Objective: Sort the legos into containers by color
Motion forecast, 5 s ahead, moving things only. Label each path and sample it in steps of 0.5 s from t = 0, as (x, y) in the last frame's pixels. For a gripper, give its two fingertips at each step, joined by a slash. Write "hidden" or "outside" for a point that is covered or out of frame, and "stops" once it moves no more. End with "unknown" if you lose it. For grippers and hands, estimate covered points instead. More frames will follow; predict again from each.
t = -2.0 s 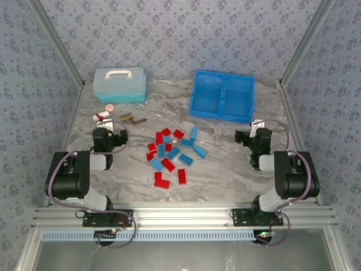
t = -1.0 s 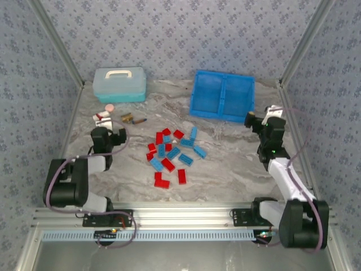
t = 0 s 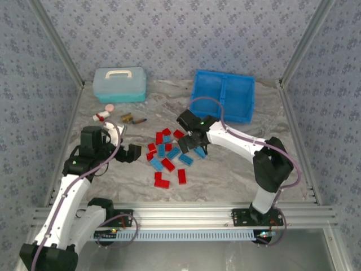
long blue lego brick: (200, 151) (200, 151) (200, 152) hidden hidden (235, 107) hidden (236, 107) (236, 107) (236, 107) hidden
robot's left gripper: (123, 141)/(140, 147) (129, 143)/(144, 152) (130, 143)/(145, 153) (132, 143)/(146, 154) (140, 149)/(152, 164) stops
robot's right gripper: (187, 147)/(205, 139) (195, 151)/(206, 146) (199, 152)/(203, 150) (219, 117)/(223, 117) (230, 98)/(234, 99) (228, 100)/(237, 102) (222, 102)/(232, 104) (188, 127)/(202, 128) (190, 134)/(196, 135) (194, 130)/(198, 130) (225, 101)/(230, 102)

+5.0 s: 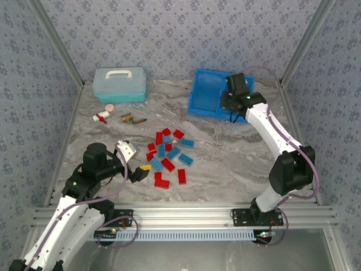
robot's left gripper: (138, 148)/(150, 166) (139, 149)/(151, 166) (138, 149)/(151, 166) (138, 148)/(151, 165) (146, 146)/(156, 165) (149, 157)/(157, 178) stops
robot's right gripper: (225, 101)/(229, 103) (230, 99)/(235, 100) (229, 100)/(236, 102) (226, 99)/(234, 102) (186, 133)/(196, 126) (180, 143)/(187, 129) (183, 148)/(187, 138) (186, 145)/(188, 140) (192, 115)/(197, 111) (235, 76)/(241, 77) (235, 85)/(240, 86)

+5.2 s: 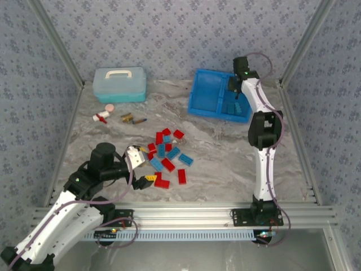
long blue lego brick: (186, 160) (186, 160) (186, 160) hidden hidden hidden hidden hidden (230, 99) hidden hidden
long red lego brick: (182, 176) (182, 176) (182, 176) (181, 176) (181, 175) (175, 184) stops
robot's left gripper: (147, 155)/(156, 176) (147, 155)/(156, 176) (147, 155)/(155, 176) (147, 155)/(156, 177) (147, 155)/(156, 177) (147, 155)/(156, 177) (147, 155)/(155, 176) (147, 155)/(155, 176) (146, 154)/(155, 175) (125, 149)/(143, 145) (140, 168)/(154, 158)
robot's right gripper: (233, 87)/(241, 88) (228, 87)/(238, 88) (190, 133)/(200, 126) (184, 165)/(194, 154) (183, 165)/(189, 157) (187, 146)/(191, 142) (229, 97)/(235, 97) (231, 89)/(237, 90) (228, 93)/(238, 95) (210, 107)/(225, 108) (209, 125)/(226, 124)

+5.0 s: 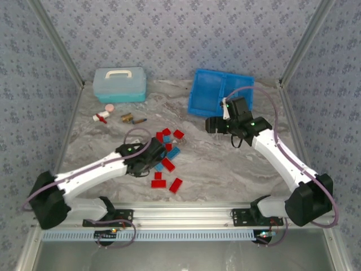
long blue lego brick: (156, 164) (156, 164) hidden hidden hidden hidden hidden (243, 110) stops
robot's left gripper: (140, 168)/(154, 158) (150, 167)/(161, 160) (149, 169)/(157, 164) (149, 166)/(154, 162) (189, 124)/(194, 122) (235, 106)/(240, 105) (231, 99)/(240, 99) (225, 95)/(243, 96) (169, 111)/(190, 118) (112, 141)/(135, 148) (110, 150)/(132, 158)
robot's right gripper: (209, 125)/(226, 124) (209, 127)/(228, 126) (209, 128)/(229, 127) (208, 129)/(229, 128) (230, 134)/(252, 137) (242, 142)/(264, 147) (242, 143)/(265, 149) (240, 145)/(263, 149) (210, 147)/(231, 147) (176, 153)/(194, 153) (166, 153)/(182, 154)

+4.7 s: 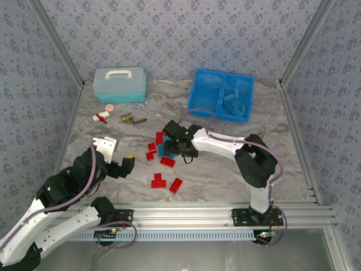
long blue lego brick: (173, 153) hidden hidden hidden hidden (233, 99) stops
long red lego brick: (159, 138) (159, 138) (159, 138) (159, 138) (159, 138) (159, 138) (159, 138) (159, 138) (159, 138) (157, 138) (146, 140)
robot's left gripper: (109, 148)/(131, 155) (110, 149)/(133, 157) (112, 148)/(135, 157) (137, 153)/(153, 169) (141, 154)/(155, 173) (139, 153)/(152, 173) (137, 152)/(151, 171) stops
robot's right gripper: (169, 152)/(189, 153) (168, 154)/(183, 155) (174, 153)/(185, 154) (191, 150)/(197, 151) (228, 113)/(233, 115) (233, 94)/(240, 97) (222, 94)/(234, 96) (179, 125)/(191, 124) (165, 139)/(176, 137) (161, 138)/(171, 137) (162, 136)/(166, 136)

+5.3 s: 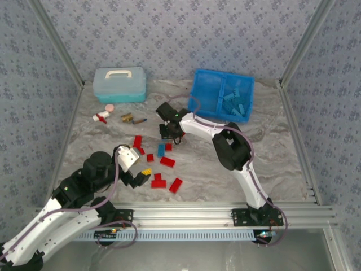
small blue lego brick: (165, 137) (166, 137) hidden hidden hidden (229, 110) hidden (226, 111) stops
small red lego brick: (180, 133) (180, 133) hidden hidden (202, 132) stops
robot's left gripper: (135, 151)/(150, 169) (136, 151)/(151, 169) (136, 151)/(151, 169) (136, 151)/(151, 169) (136, 151)/(151, 169) (136, 151)/(151, 169) (141, 144)/(156, 148) (153, 149)/(163, 150) (156, 151)/(165, 152) (160, 152)/(165, 153) (192, 115)/(198, 115)
robot's right gripper: (165, 136)/(168, 136) (160, 135)/(172, 133) (165, 137)/(171, 135) (180, 112)/(185, 111) (229, 99)/(234, 100) (229, 100)/(241, 103) (213, 116)/(228, 118) (219, 125)/(236, 129) (219, 127)/(237, 130) (220, 128)/(237, 131) (236, 128)/(253, 136)

